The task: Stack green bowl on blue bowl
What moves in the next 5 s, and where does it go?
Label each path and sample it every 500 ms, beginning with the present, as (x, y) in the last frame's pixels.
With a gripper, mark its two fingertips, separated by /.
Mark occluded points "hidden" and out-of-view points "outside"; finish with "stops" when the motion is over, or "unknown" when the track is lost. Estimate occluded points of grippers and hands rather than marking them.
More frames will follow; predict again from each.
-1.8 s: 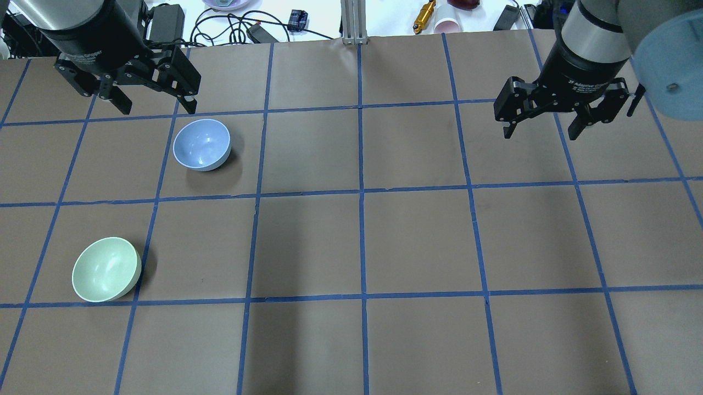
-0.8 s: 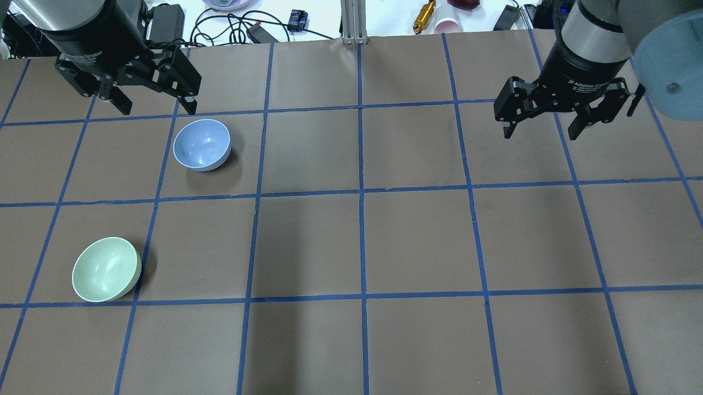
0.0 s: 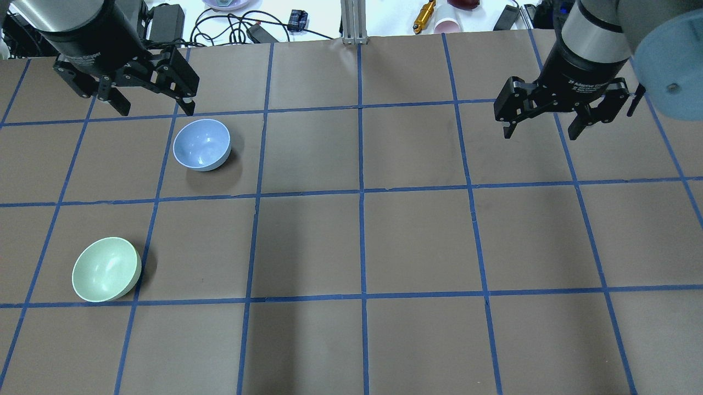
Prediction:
robot's left gripper: (130, 111)/(189, 110) (98, 129)/(153, 128) (50, 173)/(96, 173) (39, 217)/(79, 220) (53, 243)/(88, 245) (68, 257)/(101, 259) (77, 266)/(109, 267) (87, 272)/(109, 272) (97, 275)/(107, 275) stops

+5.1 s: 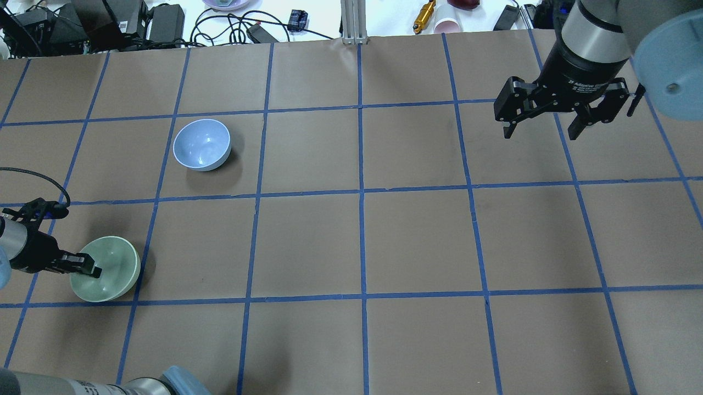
green bowl: (104, 269) (97, 258) (84, 224) (103, 167) (128, 135) (155, 123) (178, 117) (189, 116) (192, 121) (195, 129) (199, 137)
robot's left gripper: (95, 273)/(101, 273) (86, 263)/(89, 263) (68, 235)/(71, 235) (88, 179)/(92, 178) (115, 147)/(118, 146) (148, 130)/(151, 129) (170, 129)/(172, 128) (177, 128)/(180, 126) (179, 134)/(181, 132) (179, 137)/(182, 135) (170, 141)/(184, 135)

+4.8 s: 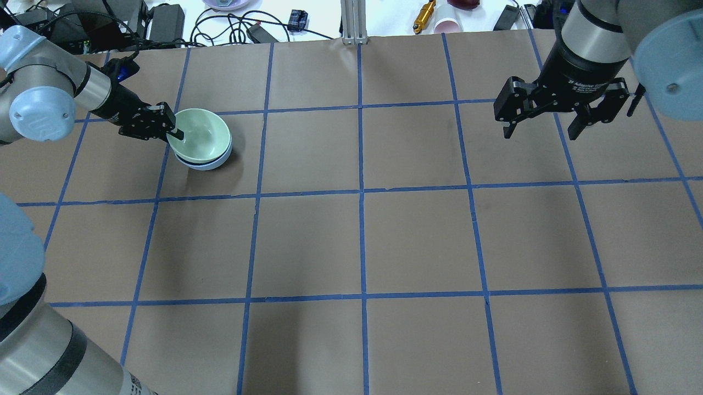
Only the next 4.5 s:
robot's left gripper: (176, 139)/(181, 136) (158, 140)/(185, 128) (151, 126)/(187, 116) (160, 114)/(205, 107) (151, 118)/(206, 113) (136, 122)/(195, 116) stops

